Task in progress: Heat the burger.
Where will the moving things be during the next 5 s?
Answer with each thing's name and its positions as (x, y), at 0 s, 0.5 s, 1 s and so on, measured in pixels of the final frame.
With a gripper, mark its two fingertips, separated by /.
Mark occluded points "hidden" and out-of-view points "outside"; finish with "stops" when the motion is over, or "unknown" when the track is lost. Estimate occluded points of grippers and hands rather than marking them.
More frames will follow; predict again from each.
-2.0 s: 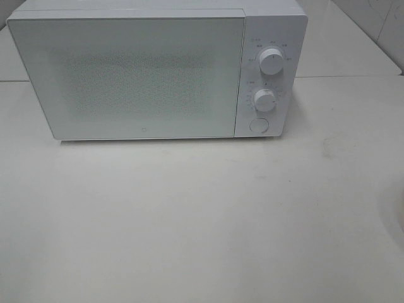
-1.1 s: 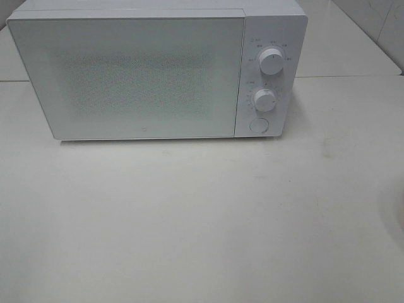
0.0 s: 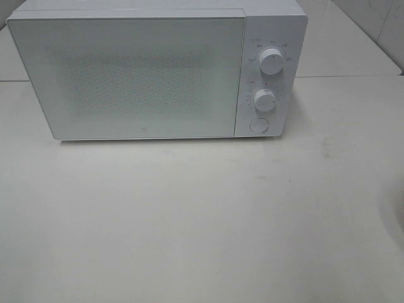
black robot gripper: outside outside outside outside (366, 112)/(370, 112) (344, 124)/(348, 124) (312, 135)/(316, 135) (300, 137)/(304, 138) (300, 137)/(302, 140) (299, 139)/(299, 143) (290, 147)/(290, 151)

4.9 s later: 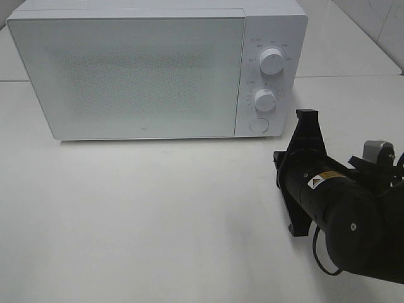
white microwave door: (134, 78) (134, 78) (134, 78) (134, 78) (134, 78) (134, 78) (130, 91) (112, 114) (90, 134) stops
black robot gripper: (293, 150)/(293, 153) (278, 139)/(278, 143) (268, 129)/(268, 133) (264, 124)/(264, 127) (262, 123)/(262, 127) (260, 123)/(260, 127) (258, 122)/(258, 126) (258, 122)/(258, 126) (259, 123)/(259, 127) (260, 131)/(260, 134) (262, 143)/(264, 146)

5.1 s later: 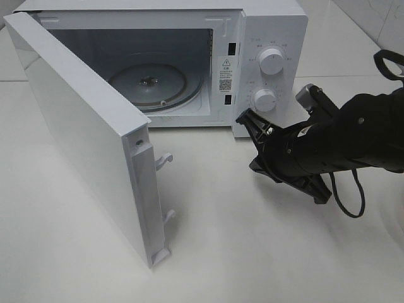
black robot gripper: (263, 146)/(265, 148) (289, 166)/(292, 168) (328, 182)/(332, 183) (376, 191)/(381, 192) outside outside outside outside outside outside outside

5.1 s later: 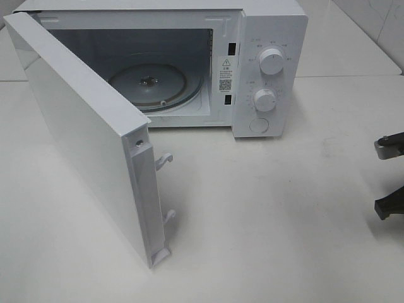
pink plate: hidden hidden hidden hidden hidden (384, 177) (354, 175) (325, 162) (301, 150) (277, 153) (267, 153)
burger with lettuce: hidden hidden hidden hidden hidden (391, 155) (357, 153) (323, 139) (293, 122) (260, 123) (250, 123)
black robot gripper: outside outside outside outside outside (388, 193)/(385, 203) (364, 188)/(362, 198) (342, 174)/(342, 185) (327, 161)/(328, 171) (311, 161)/(314, 171) (303, 159)/(307, 168)

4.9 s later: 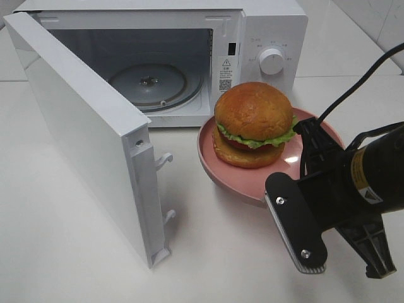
pink plate: (271, 155) (252, 146) (237, 137) (224, 128) (210, 119) (186, 120) (170, 108) (159, 101) (155, 92) (152, 84) (153, 82)
burger with lettuce: (253, 124) (237, 115) (222, 107) (208, 100) (194, 93) (167, 97) (153, 87) (144, 81) (143, 70) (141, 61) (141, 62)
black robot gripper: (305, 160)/(309, 170) (296, 151)/(300, 160) (286, 142)/(290, 151) (275, 132)/(279, 141) (263, 122)/(268, 131) (232, 120)/(236, 129) (211, 107)/(215, 115) (196, 100)/(200, 107) (188, 92)/(192, 99) (180, 85)/(184, 92) (175, 84)/(179, 91)

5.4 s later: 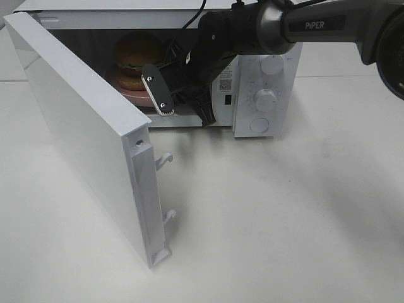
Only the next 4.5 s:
black robot gripper: (172, 83)/(175, 90) (170, 76)/(177, 95) (171, 68)/(181, 96) (181, 69)/(190, 98) (205, 74)/(213, 107) (227, 79)/(235, 116) (257, 94)/(249, 127) (309, 119)/(288, 149) outside outside

